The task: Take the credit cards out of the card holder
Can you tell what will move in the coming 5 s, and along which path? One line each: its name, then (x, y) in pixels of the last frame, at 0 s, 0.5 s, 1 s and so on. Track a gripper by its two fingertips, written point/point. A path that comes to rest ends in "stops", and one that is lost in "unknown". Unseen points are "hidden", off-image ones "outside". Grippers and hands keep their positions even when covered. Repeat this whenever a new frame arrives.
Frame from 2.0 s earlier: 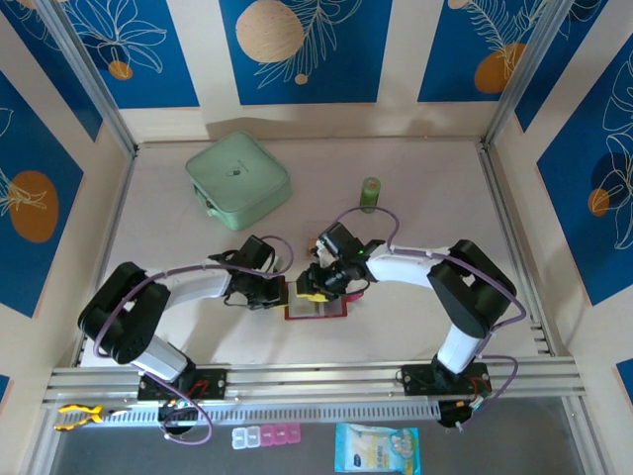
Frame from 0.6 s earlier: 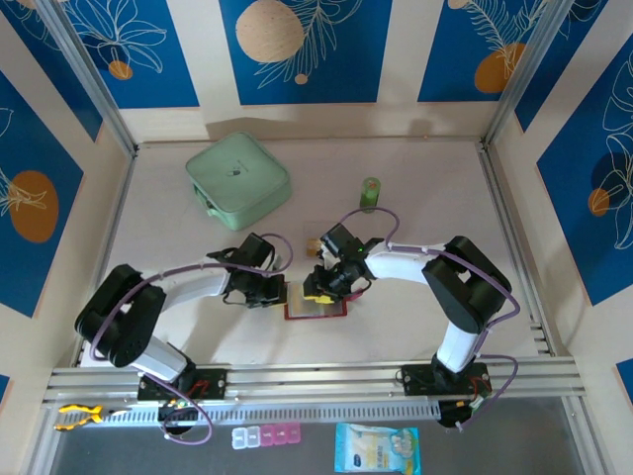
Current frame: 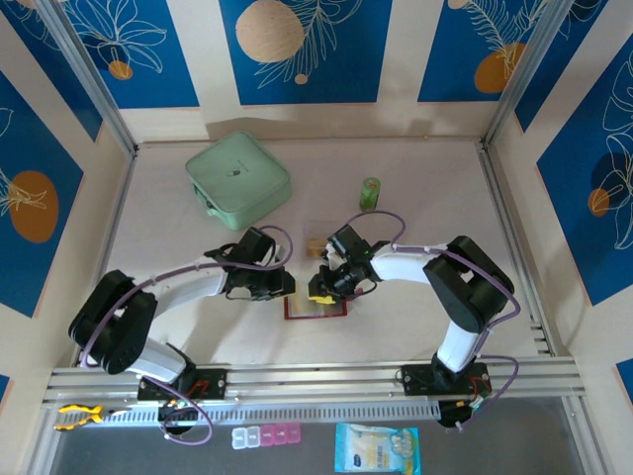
robot's left gripper: (291, 290)/(296, 288) (297, 294)/(304, 292) (301, 294)/(306, 293) (304, 290)/(309, 288) (315, 283)/(318, 282) (326, 283)/(327, 283) (331, 280)/(336, 279) (319, 286)/(323, 285) (297, 296)/(298, 295) stops
robot's right gripper: (316, 286)/(324, 289) (317, 287)/(324, 289) (317, 286)/(323, 289) (316, 279)/(324, 282) (329, 269)/(336, 273) (339, 269)/(346, 273) (342, 271)/(350, 275) (336, 278)/(344, 282) (318, 283)/(324, 285) stops

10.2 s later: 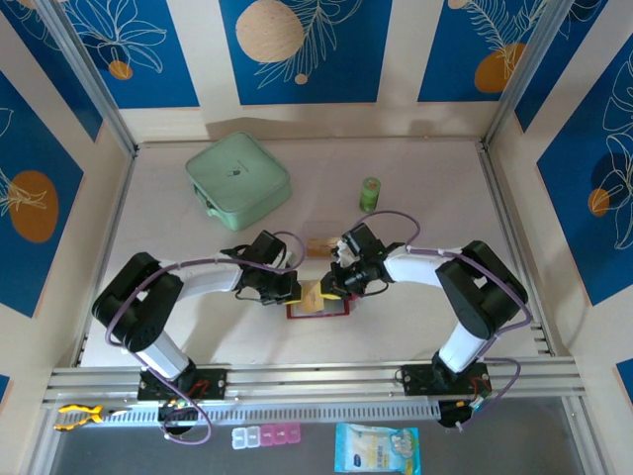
gold credit card: (313, 296) (317, 295) (322, 295) (326, 294) (332, 272) (336, 249) (329, 235) (325, 235) (324, 243) stops
robot's left gripper: (303, 297)/(303, 297) (303, 297)/(303, 297) (303, 297)/(303, 297) (302, 297)/(303, 297) (298, 297)/(299, 296) (291, 283)/(293, 283) (285, 281)/(287, 280) (281, 281)/(283, 280) (282, 282)/(284, 281) (287, 288)/(287, 287) (288, 296)/(289, 296)
robot's right gripper: (327, 284)/(329, 284) (342, 285)/(343, 285) (336, 283)/(340, 284) (337, 282)/(338, 283) (347, 264)/(349, 264) (354, 239)/(354, 239) (347, 221)/(347, 220) (339, 223)/(339, 222) (340, 225)/(341, 221) (331, 233)/(333, 231) (332, 245)/(334, 245)

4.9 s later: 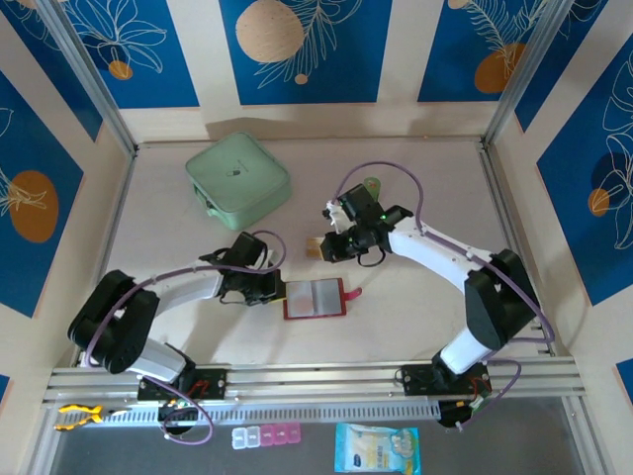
robot's left gripper: (288, 294)/(288, 294) (288, 299)/(288, 299) (288, 299)/(288, 299) (288, 299)/(288, 299) (288, 299)/(288, 299) (288, 299)/(288, 299) (288, 299)/(288, 299) (288, 299)/(288, 299) (285, 295)/(285, 295) (294, 292)/(298, 291) (298, 292)/(304, 290)
robot's right gripper: (333, 244)/(335, 243) (327, 254)/(332, 255) (316, 268)/(327, 271) (305, 282)/(317, 285) (300, 281)/(310, 284) (302, 282)/(311, 284) (304, 284)/(314, 286) (310, 284)/(320, 286) stops

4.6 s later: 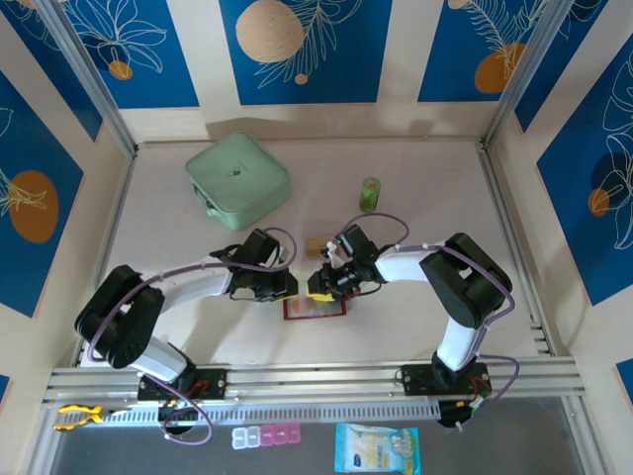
robot's left gripper: (296, 291)/(300, 290) (298, 293)/(304, 291) (302, 294)/(306, 292) (304, 294)/(306, 293) (316, 286)/(319, 285) (324, 287)/(327, 286) (328, 282)/(333, 280) (327, 282)/(331, 280) (307, 286)/(309, 285) (297, 295)/(297, 295) (296, 297)/(296, 297)
robot's right gripper: (312, 284)/(320, 287) (312, 284)/(320, 286) (312, 284)/(320, 287) (318, 276)/(326, 279) (330, 266)/(339, 269) (337, 265)/(345, 269) (339, 265)/(348, 269) (339, 266)/(347, 269) (330, 275)/(338, 278) (317, 278)/(323, 280) (312, 279)/(318, 280)

